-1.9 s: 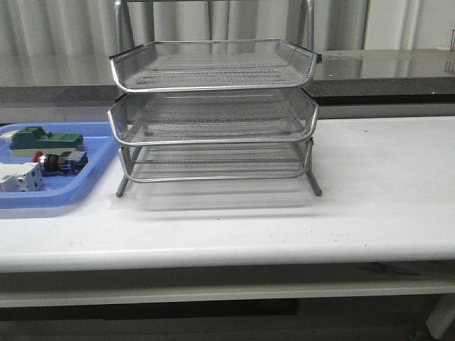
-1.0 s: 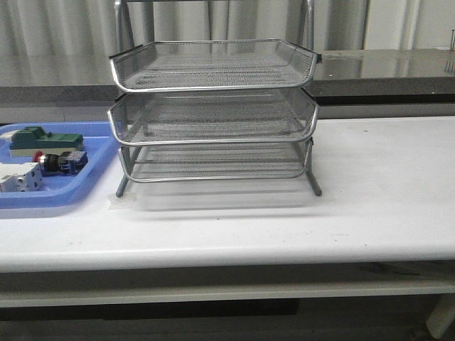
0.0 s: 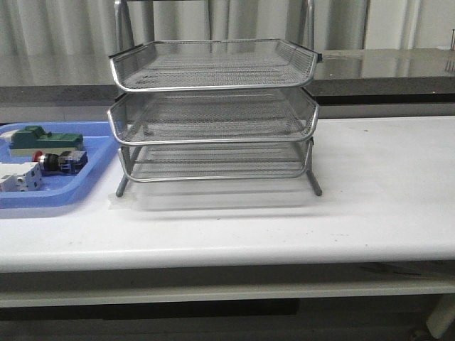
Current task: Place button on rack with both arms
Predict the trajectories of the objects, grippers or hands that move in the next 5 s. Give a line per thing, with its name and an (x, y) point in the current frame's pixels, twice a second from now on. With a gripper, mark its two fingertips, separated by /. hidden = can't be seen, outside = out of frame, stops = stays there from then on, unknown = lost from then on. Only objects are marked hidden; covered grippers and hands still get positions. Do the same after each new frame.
silver mesh tray: (213, 117) (213, 117) (213, 117) (213, 117) (213, 117) (213, 116) (212, 115) (211, 125) (212, 140) (212, 142) (211, 144)
robot's right gripper: outside outside (430, 11)/outside (346, 86)/(373, 120) (304, 103)/(325, 133) (283, 116)/(299, 138) (288, 125)/(292, 131) (296, 147)/(301, 154) (318, 174)/(324, 181) (312, 174)/(339, 204) (335, 158)/(367, 187)

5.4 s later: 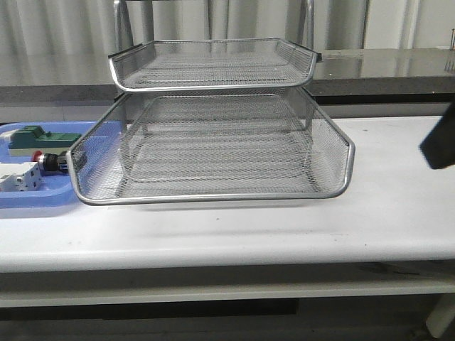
robot's right gripper: (435, 151)/outside outside stops

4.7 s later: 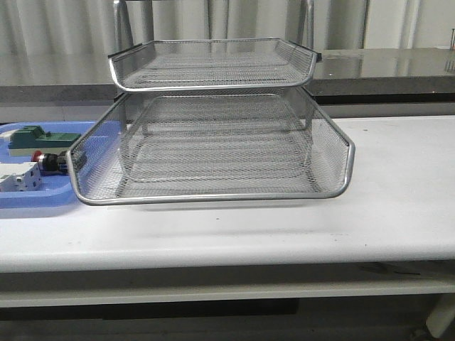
red push button switch: (60, 162) (60, 162) (60, 162) (60, 162) (60, 162) (60, 162) (60, 162) (59, 160) (49, 130) (44, 85) (46, 25)
robot's left gripper: outside outside (5, 61)/(23, 79) (40, 113)/(50, 133) (51, 130)/(59, 150) (59, 150)/(66, 171) (61, 161)/(68, 182) (65, 166)/(68, 176) (61, 148)/(64, 158) (35, 91)/(38, 99) (28, 14)/(32, 21)

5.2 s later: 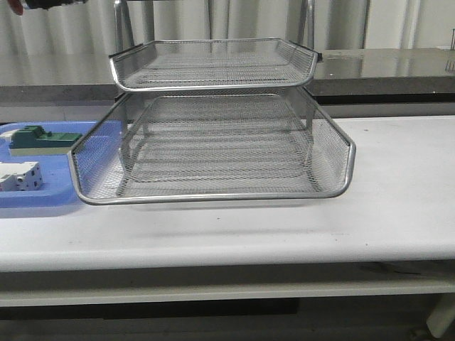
red push button switch: (47, 1) (132, 34) (166, 85) (200, 136) (206, 147) stops
robot's left gripper: (51, 0)/(55, 7) (141, 45)/(142, 53) (205, 128)/(207, 139) (208, 139)/(212, 156) (211, 128)/(220, 148) (151, 4)/(172, 10) outside outside outside stops

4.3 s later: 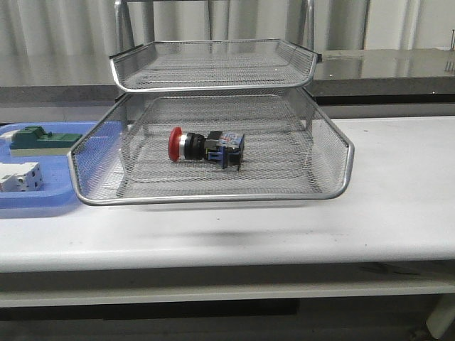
red push button switch: (206, 147) (206, 147) (206, 147) (206, 147) (206, 147) (206, 147) (206, 147) (209, 134) (210, 121) (211, 109) (211, 109)
silver mesh tray: (211, 146) (211, 146) (211, 146) (211, 146) (211, 146) (211, 146) (211, 146) (212, 135) (213, 124) (214, 114) (214, 114)
robot's right gripper: outside outside outside outside outside (348, 247)/(348, 247) (272, 257)/(272, 257) (248, 238)/(248, 238) (248, 192)/(248, 192) (260, 169)/(260, 169) (266, 157)/(266, 157)

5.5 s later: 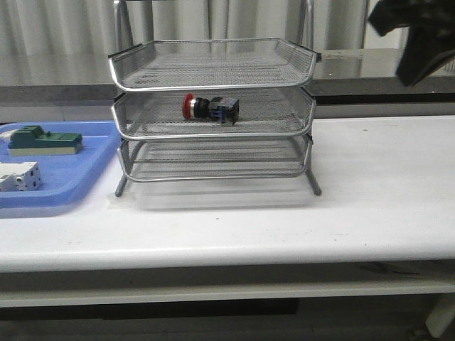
robot's right gripper: (409, 77)/(409, 77) outside outside stops

